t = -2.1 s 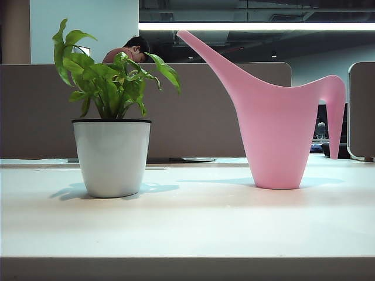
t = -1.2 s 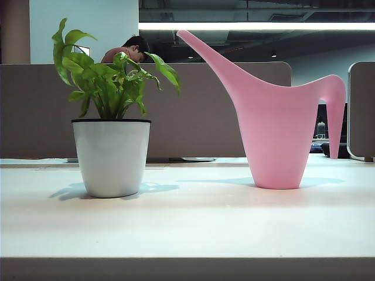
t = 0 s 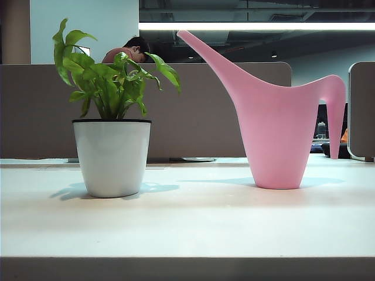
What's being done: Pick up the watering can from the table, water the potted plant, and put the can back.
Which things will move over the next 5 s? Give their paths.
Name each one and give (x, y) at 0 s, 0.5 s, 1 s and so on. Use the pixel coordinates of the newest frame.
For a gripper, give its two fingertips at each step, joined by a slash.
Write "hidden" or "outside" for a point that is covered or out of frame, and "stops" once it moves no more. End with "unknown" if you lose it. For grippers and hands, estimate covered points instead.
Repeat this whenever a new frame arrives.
pink watering can: (275, 113) (275, 113) (275, 113) (275, 113) (275, 113) (275, 113) (276, 113) (278, 113) (279, 113) (279, 110) (278, 98)
robot's right gripper: outside (370, 40)/(370, 40) (344, 65)/outside (354, 99)/outside (349, 117)/outside (335, 115)/(367, 114) (322, 122)/(351, 121) (326, 117)/(345, 117) (331, 116)/(342, 116) (331, 111)/(342, 111) (332, 89)/(342, 89)

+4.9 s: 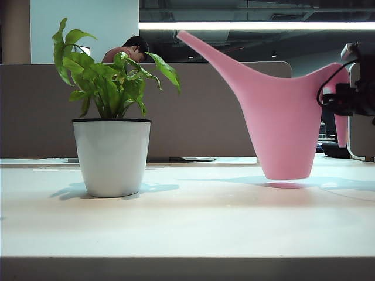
pink watering can: (279, 105) (274, 80) (268, 76) (268, 67) (270, 56) (268, 53) (270, 39) (268, 36) (268, 36) (264, 32) (261, 27)
robot's right gripper: (331, 104)/(342, 104) (328, 51)/(338, 49) (305, 43)/(315, 37) (301, 23)/(310, 15) (302, 4)/outside outside outside outside outside outside outside

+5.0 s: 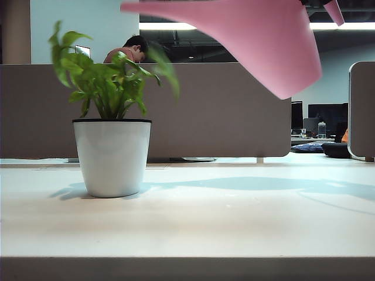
pink watering can: (261, 26) (257, 40) (267, 69) (270, 96) (270, 111) (272, 113) (275, 113) stops
robot's left gripper: outside outside outside outside outside outside outside outside outside (10, 7)/(10, 7) (4, 23)/(4, 23)
robot's right gripper: outside (310, 32)/(321, 30) (322, 75)/(333, 76) (323, 97)/(334, 97) (322, 114)/(334, 114) (319, 120)/(337, 121) (332, 88)/(357, 89) (348, 51)/(362, 52) outside outside outside

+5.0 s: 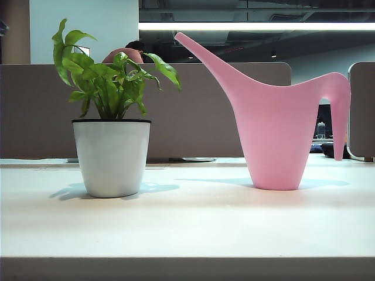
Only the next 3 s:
robot's left gripper: (3, 22)/(3, 22) outside outside outside outside outside outside

